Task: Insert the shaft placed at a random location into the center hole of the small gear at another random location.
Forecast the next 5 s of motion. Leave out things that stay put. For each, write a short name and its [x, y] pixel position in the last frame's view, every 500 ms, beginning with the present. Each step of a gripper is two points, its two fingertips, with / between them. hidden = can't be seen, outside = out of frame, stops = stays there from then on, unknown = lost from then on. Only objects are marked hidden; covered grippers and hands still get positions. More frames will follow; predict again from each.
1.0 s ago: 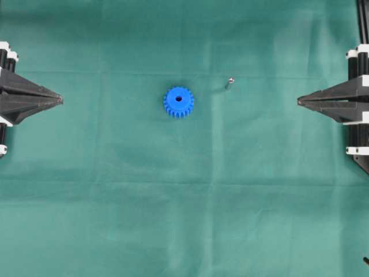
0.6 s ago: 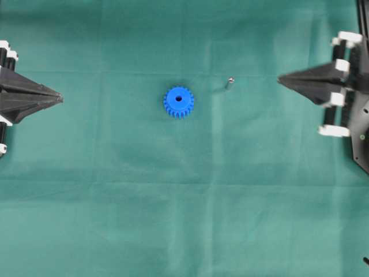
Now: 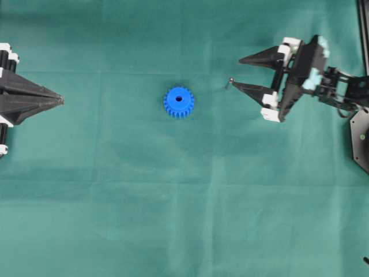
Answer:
small metal shaft: [229, 84] [229, 84] [230, 81] [231, 77] [231, 74] [197, 81] [181, 85] [178, 87] [176, 89] [176, 89] [178, 93]
right gripper: [239, 61]/[232, 83] [232, 69]/[226, 84] [229, 71]/[225, 81] [230, 67]/[227, 75] [229, 65]/[228, 71] [193, 73]/[192, 79] [176, 77]/[174, 84] [173, 79]/[172, 86] [171, 81]/[169, 88] [171, 81]/[169, 88] [172, 85]/[170, 92]

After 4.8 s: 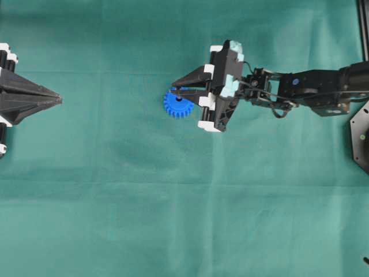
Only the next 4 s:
right gripper: [172, 85]/[170, 91] [171, 87]/[170, 94] [173, 92]/[172, 98] [174, 92]/[172, 98] [175, 84]/[170, 109] [184, 78]/[179, 105] [201, 76]/[196, 105] [231, 81]/[228, 110] [257, 85]/[254, 114]

